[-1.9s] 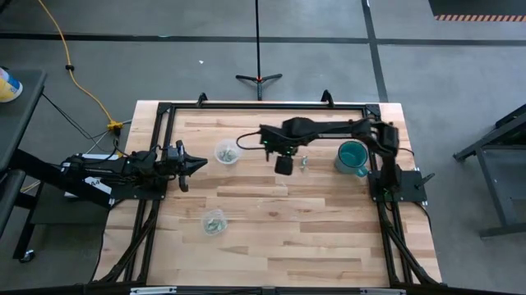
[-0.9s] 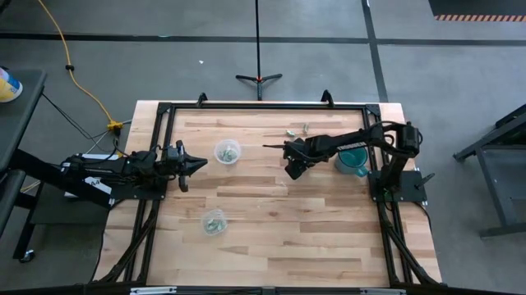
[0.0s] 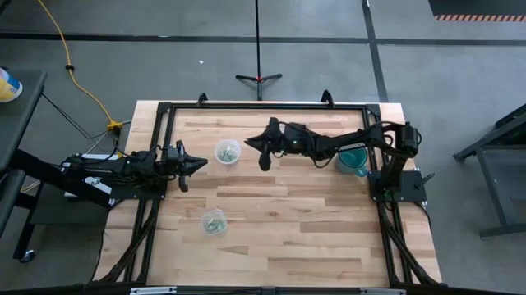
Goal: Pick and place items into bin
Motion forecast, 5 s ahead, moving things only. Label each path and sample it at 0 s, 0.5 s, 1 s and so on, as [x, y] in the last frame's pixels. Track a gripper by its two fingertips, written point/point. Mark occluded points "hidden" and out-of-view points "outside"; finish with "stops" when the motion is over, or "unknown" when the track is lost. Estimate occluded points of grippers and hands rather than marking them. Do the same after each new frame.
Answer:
robot's right gripper: [246, 142]/[246, 141] [230, 147]/[230, 146] [226, 152]/[227, 147] [264, 135]/[268, 126] [287, 136]/[292, 128] [289, 138]/[293, 131] [273, 137]/[273, 137] [232, 144]/[233, 144] [229, 146]/[229, 143] [272, 124]/[279, 116] [301, 131]/[311, 125]

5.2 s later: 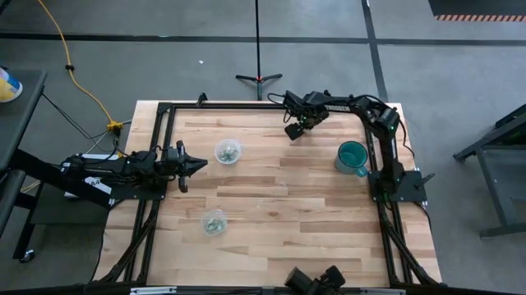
silver bolt: hidden hidden [231, 147] hidden hidden [239, 166] [239, 166] hidden hidden hidden [231, 154]
robot's right gripper: [302, 132]/[311, 127] [288, 131]/[289, 131] [231, 147]/[231, 147] [229, 150]/[230, 144] [224, 149]/[227, 136] [226, 145]/[231, 132] [235, 172]/[235, 159] [236, 177]/[240, 165] [240, 176]/[241, 172] [242, 173]/[242, 173] [229, 158]/[229, 158]

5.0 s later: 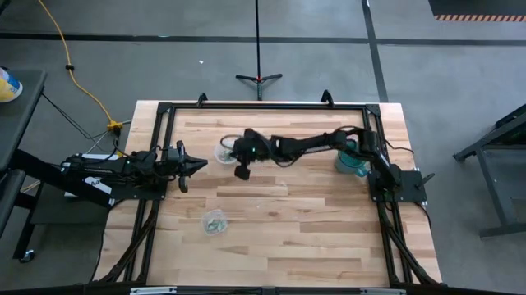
robot's right gripper: [229, 158]/[229, 158] [228, 158]/[230, 149] [247, 167]/[249, 155] [318, 165]/[318, 160] [331, 177]/[331, 177] [329, 166]/[329, 166] stops

